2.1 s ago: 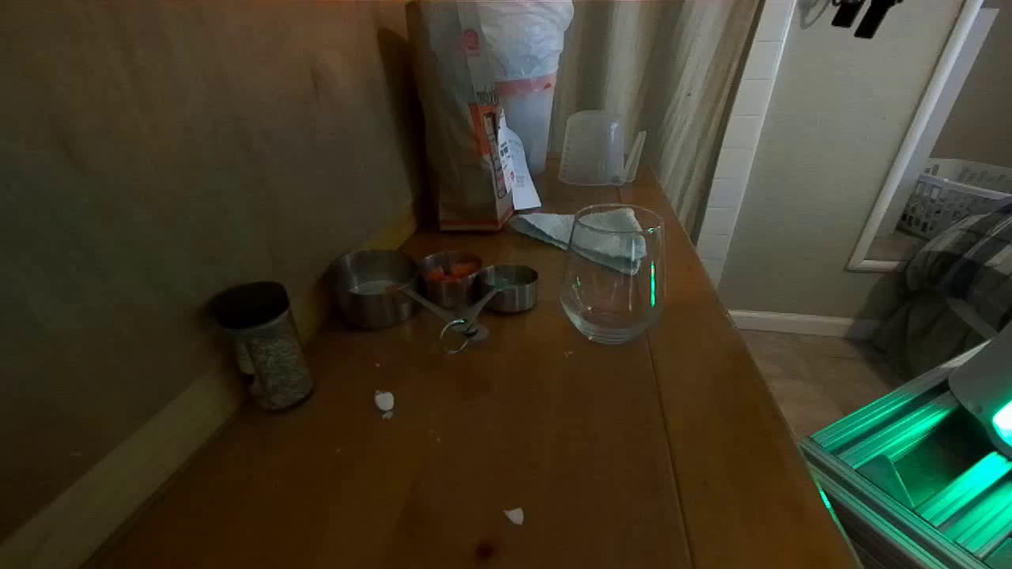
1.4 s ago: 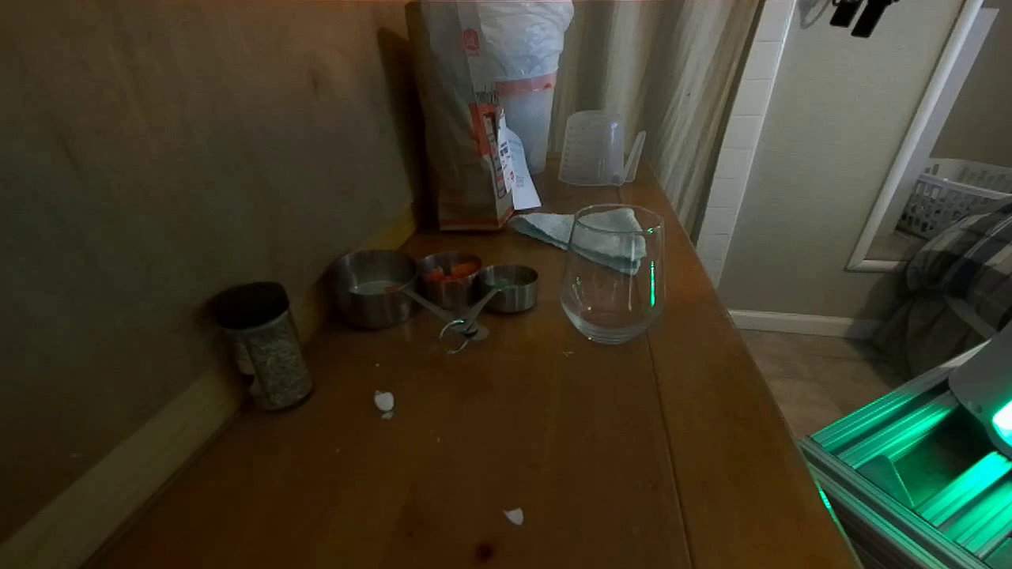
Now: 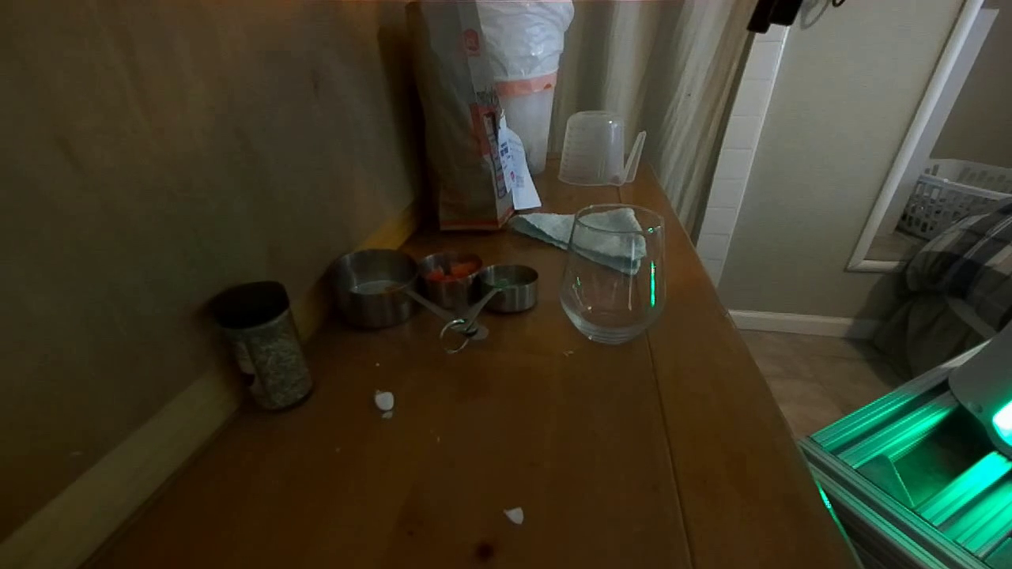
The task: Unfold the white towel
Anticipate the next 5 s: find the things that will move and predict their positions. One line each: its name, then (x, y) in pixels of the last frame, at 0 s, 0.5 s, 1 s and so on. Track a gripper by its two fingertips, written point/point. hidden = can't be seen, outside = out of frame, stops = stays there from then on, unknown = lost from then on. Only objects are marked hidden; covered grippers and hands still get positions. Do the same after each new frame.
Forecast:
gripper: (753, 32)/(775, 26) (678, 71)/(728, 66) (619, 137)/(661, 153) (612, 143)/(653, 162) (596, 158)/(635, 184) (613, 197)/(655, 224) (622, 224)/(656, 245) (615, 237)/(643, 256) (626, 249)/(631, 253) (624, 242)/(627, 244) (611, 204)/(614, 206)

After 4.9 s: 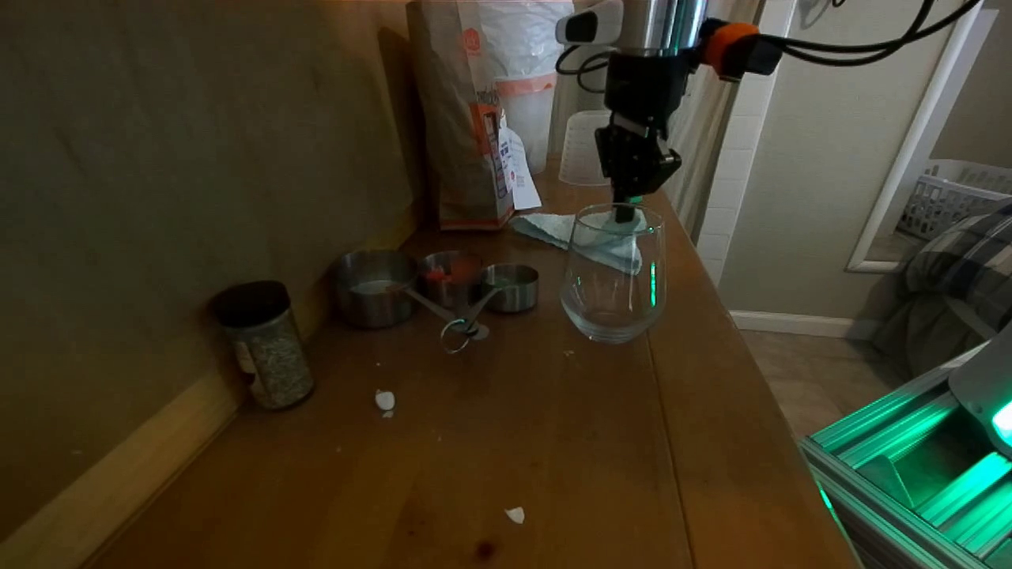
white towel: (595, 236) (585, 225) (575, 214) (572, 211) (575, 221) (576, 224) (576, 224) (576, 224) (576, 224) (578, 225) (586, 227)
gripper: (619, 217)/(622, 219) (582, 165)/(584, 167) (558, 132)/(559, 134) (544, 133)/(544, 136) (546, 126)/(546, 145) (566, 132)/(566, 164) (572, 170)/(573, 193) (593, 206)/(594, 214) (618, 224)/(618, 224) (641, 236)/(641, 236) (655, 241)/(655, 242)

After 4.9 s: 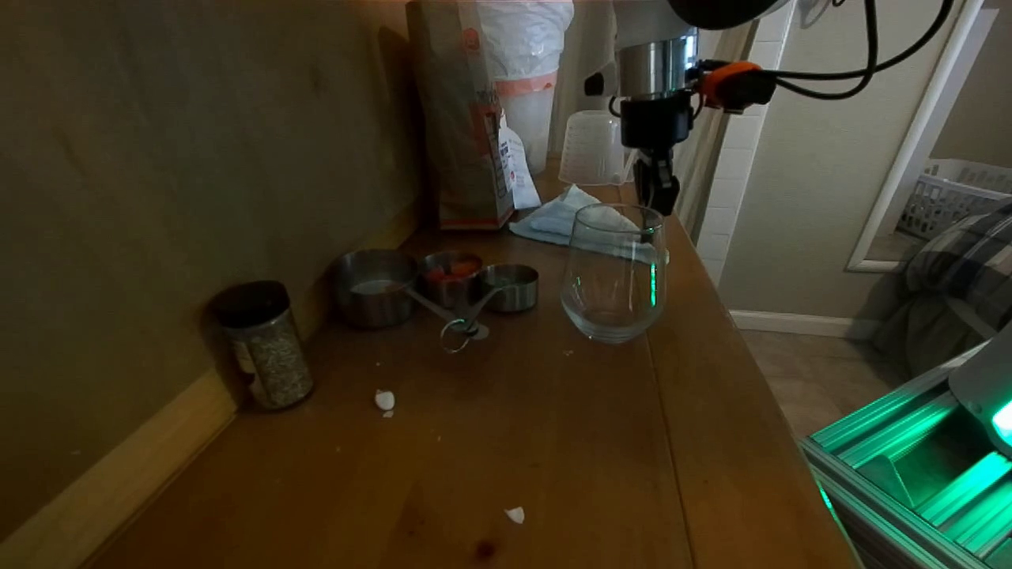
gripper: (652, 241)/(653, 241) (669, 237)/(671, 239) (645, 183)/(653, 195) (613, 155)/(620, 172) (614, 166)/(612, 183) (577, 199)/(553, 216) (558, 215)/(530, 228) (558, 218)/(535, 228) (560, 219)/(538, 229) (553, 224)/(540, 230) (551, 226)/(536, 232)

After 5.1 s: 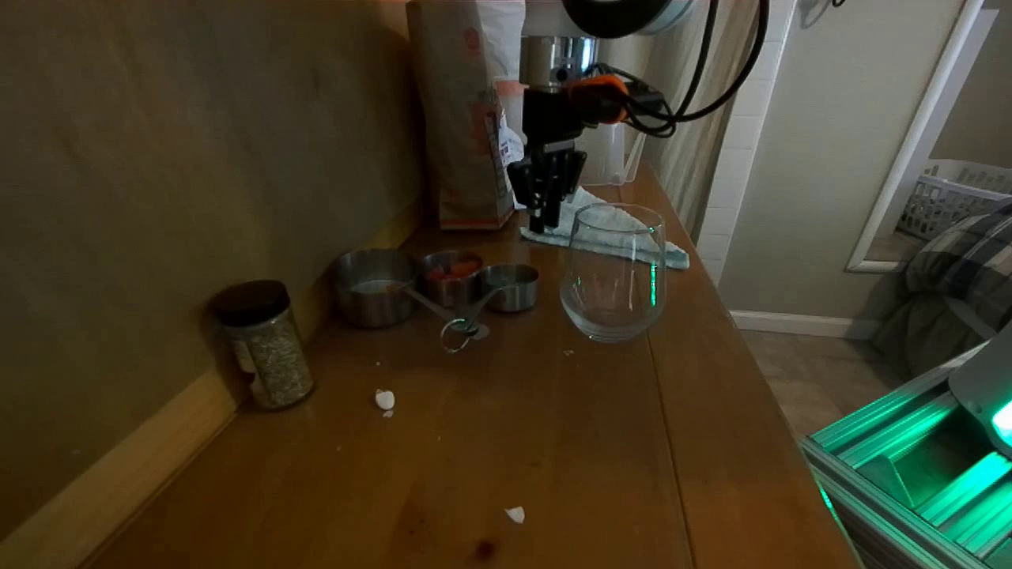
white towel: (598, 229) (598, 229) (596, 229) (595, 229) (595, 229) (595, 229) (595, 229) (612, 219) stops
gripper: (550, 226)/(537, 232) (544, 229)/(536, 233) (539, 230)/(538, 231) (539, 225)/(539, 225) (547, 208)/(546, 209) (562, 196)/(561, 196) (581, 191)/(580, 191) (641, 166)/(640, 166) (656, 161)/(655, 161) (676, 164)/(663, 170) (719, 146)/(679, 160)

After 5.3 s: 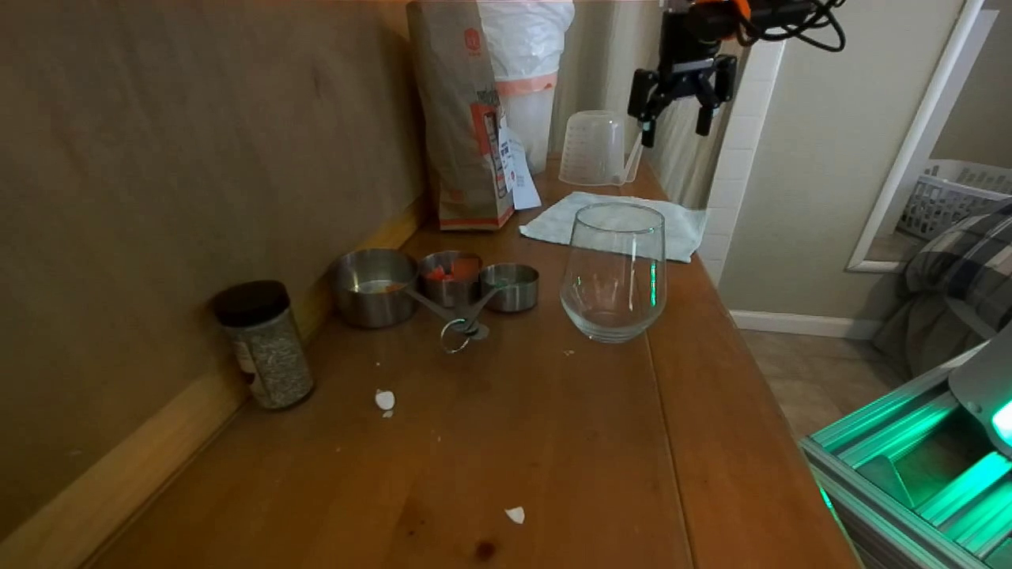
gripper: (699, 134)/(650, 146) (662, 135)/(613, 138) (616, 156)/(592, 159) (584, 195)/(583, 195) (576, 222)/(576, 222) (577, 235)/(577, 235) (569, 241)/(569, 241) (564, 245)/(564, 245) (562, 246)/(561, 246) (557, 246)/(554, 247) (562, 205)/(544, 212)

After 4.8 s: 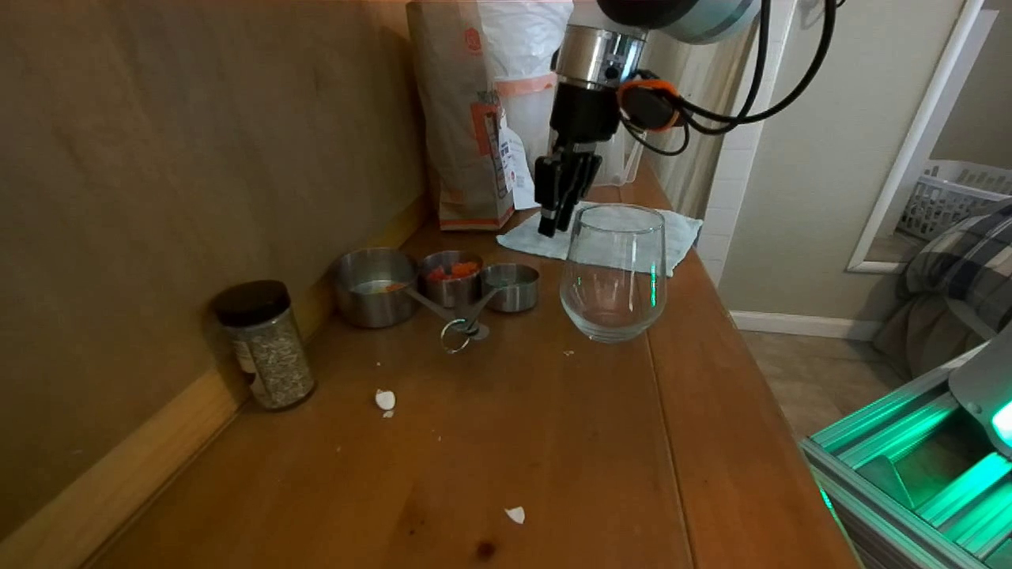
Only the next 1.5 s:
gripper: (558, 229)/(546, 234) (587, 165)/(558, 168) (643, 90)/(612, 82) (688, 40)/(661, 30)

